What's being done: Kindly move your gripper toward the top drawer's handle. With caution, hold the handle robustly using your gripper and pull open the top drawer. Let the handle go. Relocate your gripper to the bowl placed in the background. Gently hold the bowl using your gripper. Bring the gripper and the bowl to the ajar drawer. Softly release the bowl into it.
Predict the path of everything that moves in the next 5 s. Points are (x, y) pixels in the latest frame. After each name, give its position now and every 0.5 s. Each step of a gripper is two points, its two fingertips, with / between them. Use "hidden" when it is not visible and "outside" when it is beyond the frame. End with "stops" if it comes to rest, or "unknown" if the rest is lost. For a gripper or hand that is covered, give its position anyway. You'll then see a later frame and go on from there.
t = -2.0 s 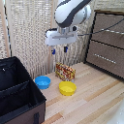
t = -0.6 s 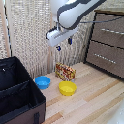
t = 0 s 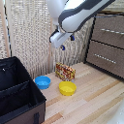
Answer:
brown fabric drawer: (112, 31) (112, 31) (112, 31) (112, 31) (112, 31) (112, 31) (112, 31) (112, 31) (112, 31) (112, 31) (110, 33)
gripper: (73, 40)/(65, 48) (75, 41)/(68, 50) (76, 40)/(71, 50) (81, 34)/(77, 45) (88, 29)/(84, 40) (97, 26)/(93, 38) (108, 25)/(103, 37) (117, 26)/(112, 37) (117, 28)/(113, 37) (117, 30)/(116, 32) (110, 33)/(109, 35)

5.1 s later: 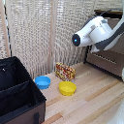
brown fabric drawer: (109, 33) (105, 36) (103, 38) (102, 39) stops
gripper: (108, 34)/(107, 36) (99, 38)/(98, 40) (95, 43)/(94, 46) (91, 42)/(89, 50) (83, 40)/(82, 52) (81, 41)/(78, 53) (78, 46)/(75, 58) (76, 53)/(73, 65) (75, 60)/(71, 71) (72, 67)/(68, 77) (70, 71)/(65, 79)

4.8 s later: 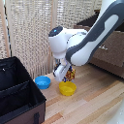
blue bowl: (43, 82) (43, 82) (43, 82) (43, 82) (43, 82) (43, 82) (43, 82) (43, 82) (43, 82) (43, 82) (39, 80)
yellow and red snack box: (65, 72) (65, 72) (65, 72) (65, 72) (65, 72) (65, 72) (67, 72) (68, 72) (70, 72) (72, 75) (72, 75)
gripper: (71, 70)/(66, 79) (70, 72)/(63, 79) (67, 70)/(59, 76) (61, 66)/(53, 72) (55, 64)/(45, 68) (52, 63)/(42, 66) (54, 67)/(44, 70) (53, 74)/(43, 77) (51, 80)/(41, 82) (49, 81)/(43, 82) (45, 81)/(45, 81)

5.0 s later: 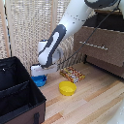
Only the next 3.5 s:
blue bowl: (39, 80) (38, 76) (40, 60) (46, 43) (56, 26) (66, 9) (79, 10) (92, 11)
gripper: (45, 81)/(45, 81) (45, 76)/(45, 76) (48, 59)/(48, 59) (54, 43)/(53, 43) (64, 25)/(63, 25) (75, 9)/(75, 9) (89, 3)/(88, 3) (103, 9)/(102, 9)

